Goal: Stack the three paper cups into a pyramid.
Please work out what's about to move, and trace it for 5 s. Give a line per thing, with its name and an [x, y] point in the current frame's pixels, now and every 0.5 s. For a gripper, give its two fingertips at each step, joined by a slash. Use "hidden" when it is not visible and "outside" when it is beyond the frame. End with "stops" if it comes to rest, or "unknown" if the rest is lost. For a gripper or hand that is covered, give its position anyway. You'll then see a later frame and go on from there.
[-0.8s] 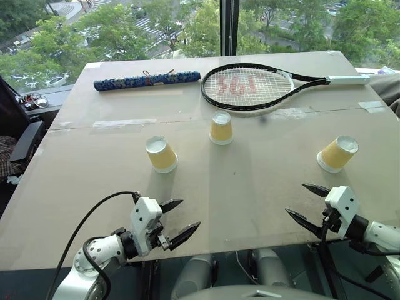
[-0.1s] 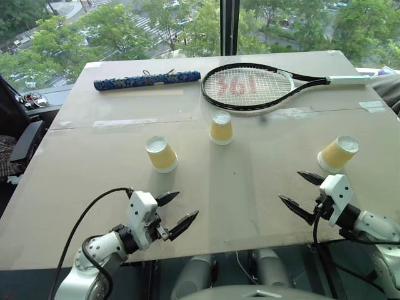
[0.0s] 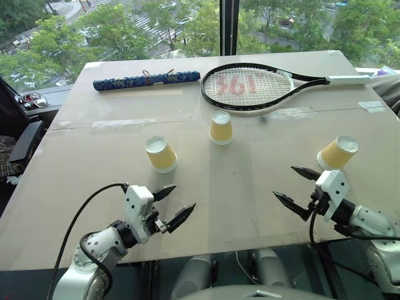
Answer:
yellow paper cup: [162, 155] [174, 152] [174, 152] [174, 152] [219, 156] [274, 163] stops
yellow paper cup: [221, 129] [235, 129] [235, 129] [235, 129] [235, 129] [235, 129] [235, 129] [237, 129] [241, 136] [243, 152] [245, 163]
yellow paper cup: [338, 154] [358, 164] stops
left gripper: [176, 186]/[196, 203] [165, 176]/[187, 189] [168, 159]/[186, 169] [171, 142]/[186, 150] [219, 145]/[230, 157] [277, 150]/[285, 167] [242, 133]/[255, 153] [229, 122]/[240, 138] [239, 129]/[247, 143] [241, 146]/[247, 159] [243, 154]/[248, 170]
right gripper: [291, 167]/[272, 191] [285, 161]/[266, 184] [282, 165]/[264, 191] [279, 169]/[262, 198] [305, 179]/[283, 204] [336, 189]/[309, 211] [336, 178]/[310, 201] [347, 166]/[325, 194] [354, 164]/[335, 194] [348, 167]/[330, 196] [346, 169]/[326, 198]

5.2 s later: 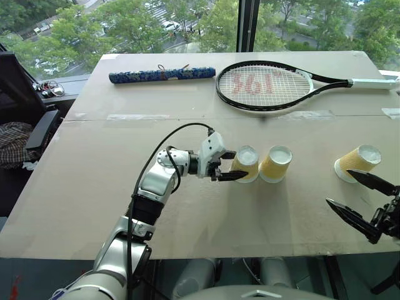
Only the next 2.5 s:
yellow paper cup: [358, 164] [356, 163] [356, 161] [358, 159] [306, 128] [273, 133]
left gripper: [244, 155]/[249, 173] [226, 157]/[234, 183] [220, 165]/[227, 197] [222, 162]/[232, 197] [184, 168]/[196, 195] [168, 172]/[182, 197]
right gripper: [346, 170]/[326, 199] [373, 162]/[341, 178] [384, 159]/[350, 166] [374, 150]/[347, 153] [316, 115]/[293, 127] [281, 118]/[262, 137]

